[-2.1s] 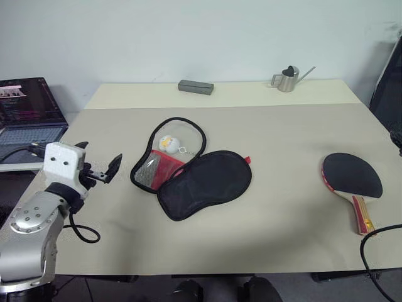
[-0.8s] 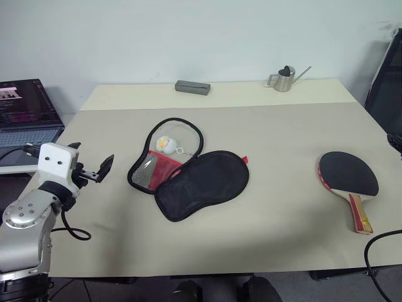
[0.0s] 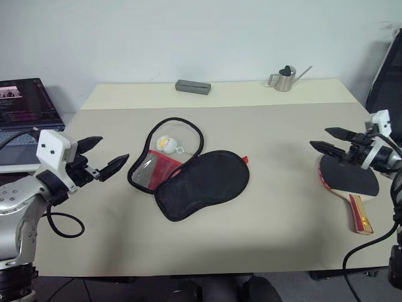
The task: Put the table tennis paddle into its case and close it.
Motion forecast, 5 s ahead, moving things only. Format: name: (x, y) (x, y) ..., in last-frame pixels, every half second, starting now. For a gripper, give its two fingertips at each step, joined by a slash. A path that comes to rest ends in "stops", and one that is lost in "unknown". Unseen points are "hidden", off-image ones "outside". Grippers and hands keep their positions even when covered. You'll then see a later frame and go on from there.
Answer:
black and red paddle case: (185, 172) (185, 172) (185, 172) (180, 172) (175, 172) (174, 172) (172, 172) (172, 172) (171, 172) (177, 169) (187, 164)
left gripper: (103, 138)/(129, 154) (124, 151)/(143, 173) (139, 162)/(150, 188) (147, 167)/(155, 195) (148, 168)/(156, 195) (148, 167)/(157, 195) (148, 167)/(158, 194) (149, 167)/(158, 194) (148, 167)/(158, 194) (150, 168)/(160, 196) (153, 170)/(162, 199)
right gripper: (325, 130)/(309, 142) (286, 146)/(272, 158) (255, 164)/(243, 175) (243, 170)/(230, 180) (240, 169)/(227, 179) (243, 163)/(229, 174) (246, 157)/(231, 169) (239, 168)/(224, 179) (233, 174)/(219, 183) (234, 169)/(223, 176) (242, 159)/(233, 164)

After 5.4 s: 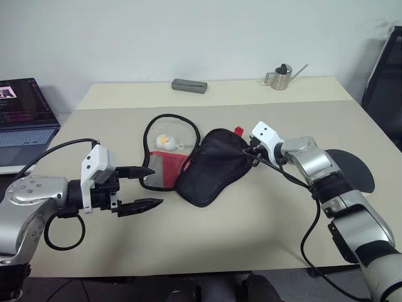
table tennis paddle: (347, 180) (347, 180) (343, 178) (341, 177) (339, 176) stops
black and red paddle case: (195, 160) (196, 156) (194, 157) (194, 157) (193, 157) (192, 157) (189, 157) (191, 156) (202, 161) (208, 159) (209, 157)
white plush keychain: (167, 142) (167, 145) (165, 145) (164, 145) (163, 145) (162, 145) (160, 146) (161, 146) (167, 145) (171, 144) (172, 143)
left gripper: (155, 172)/(163, 201) (163, 171)/(171, 201) (166, 170)/(173, 199) (164, 168)/(171, 196) (160, 166)/(168, 193) (156, 163)/(165, 189) (156, 164)/(165, 189) (156, 164)/(165, 191) (158, 167)/(167, 194) (159, 169)/(167, 196) (161, 170)/(168, 196)
right gripper: (247, 151)/(242, 154) (244, 140)/(241, 145) (251, 117)/(241, 128) (250, 121)/(239, 131) (241, 145)/(233, 150) (232, 169)/(227, 170) (223, 165)/(219, 167) (224, 167)/(219, 170) (239, 170)/(235, 172) (247, 165)/(243, 167) (247, 158)/(242, 161)

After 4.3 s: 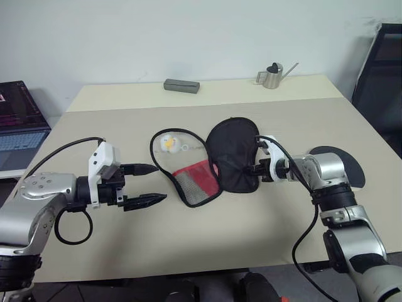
table tennis paddle: (337, 176) (337, 176) (337, 176) (337, 176) (341, 177) (344, 179) (344, 179) (341, 179) (332, 178) (319, 163) (285, 143)
black and red paddle case: (208, 160) (209, 158) (209, 157) (210, 157) (214, 157) stops
white plush keychain: (171, 144) (172, 144) (172, 143) (172, 143) (176, 143) hidden hidden hidden hidden (181, 143) (180, 143)
left gripper: (159, 169)/(167, 196) (160, 170)/(168, 196) (162, 169)/(169, 196) (164, 167)/(172, 195) (180, 157)/(187, 186) (212, 146)/(219, 178) (235, 142)/(241, 177) (236, 144)/(241, 179) (229, 144)/(233, 177) (205, 137)/(212, 166) (187, 133)/(196, 159)
right gripper: (247, 167)/(243, 169) (247, 161)/(243, 163) (252, 153)/(245, 157) (262, 143)/(250, 150) (292, 144)/(272, 153) (328, 169)/(307, 177) (347, 192)/(330, 198) (345, 197)/(331, 201) (340, 197)/(329, 201) (329, 183)/(319, 187) (297, 163)/(288, 166)

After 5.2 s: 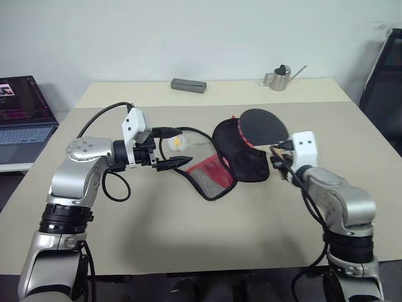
table tennis paddle: (266, 135) (242, 143) (241, 143) (240, 143) (240, 143) (241, 143) (243, 143) stops
black and red paddle case: (217, 157) (217, 157) (216, 156) (215, 156) (215, 156) (216, 156) (217, 156) (219, 156) (242, 143) (246, 148) (246, 148)
left gripper: (183, 132)/(193, 158) (182, 137)/(192, 163) (181, 137)/(192, 163) (181, 138)/(192, 164) (171, 140)/(184, 165) (166, 142)/(181, 164) (168, 147)/(184, 164) (170, 151)/(187, 165) (209, 124)/(225, 143) (234, 132)/(249, 150) (221, 125)/(235, 146)
right gripper: (280, 155)/(271, 159) (255, 158)/(247, 162) (254, 158)/(242, 161) (254, 157)/(237, 161) (261, 137)/(242, 146) (275, 126)/(255, 142) (280, 123)/(264, 144) (286, 121)/(274, 146) (291, 125)/(280, 150) (296, 126)/(282, 151) (290, 133)/(273, 147)

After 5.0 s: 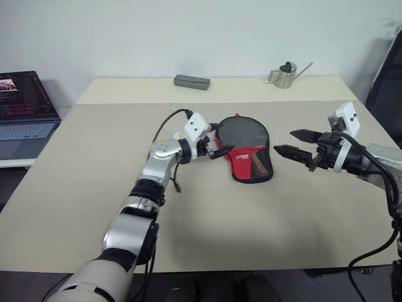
table tennis paddle: (244, 143) (244, 143) (243, 143) (239, 143) (237, 142) (235, 141) (234, 143) (232, 150) (229, 178) (229, 190) (229, 197)
black and red paddle case: (246, 148) (246, 148) (243, 148) (240, 148) (238, 148) (236, 147) (234, 149) (232, 156) (229, 185) (229, 198) (229, 206)
white plush keychain: (183, 140) (183, 140) (182, 140) (177, 140) (176, 140) (173, 142) (173, 142) (173, 142) (181, 146) (184, 151) (185, 156)
left gripper: (221, 125)/(235, 146) (191, 124)/(205, 146) (176, 124)/(191, 145) (171, 124)/(187, 144) (171, 124)/(187, 144) (168, 138)/(182, 160) (168, 155)/(178, 179) (168, 169)/(175, 195) (173, 188)/(176, 218) (179, 192)/(180, 223) (182, 193)/(182, 225)
right gripper: (290, 133)/(273, 147) (281, 140)/(264, 145) (263, 150)/(254, 152) (250, 152)/(246, 153) (249, 148)/(244, 150) (250, 150)/(246, 153) (247, 153)/(243, 156) (246, 160)/(242, 163) (243, 191)/(239, 193) (243, 203)/(239, 206) (243, 211)/(238, 214)

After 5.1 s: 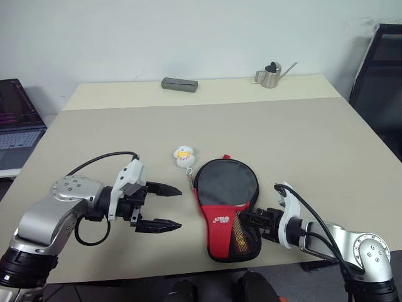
white plush keychain: (185, 157) (186, 157) (190, 156) (190, 155) (192, 155) (192, 155) (192, 155) (193, 155) (193, 155) (195, 155) (199, 148)
left gripper: (182, 193)/(182, 225) (182, 195)/(182, 227) (183, 193)/(183, 225) (183, 192)/(183, 223) (168, 170)/(178, 194) (151, 152)/(168, 170) (154, 144)/(172, 160) (171, 147)/(188, 161) (188, 150)/(205, 162) (190, 154)/(200, 159) (194, 148)/(203, 153)
right gripper: (242, 213)/(238, 215) (240, 216)/(236, 219) (247, 208)/(242, 211) (268, 201)/(252, 216) (247, 164)/(236, 189) (227, 167)/(216, 189) (224, 173)/(214, 194) (225, 173)/(214, 193) stops

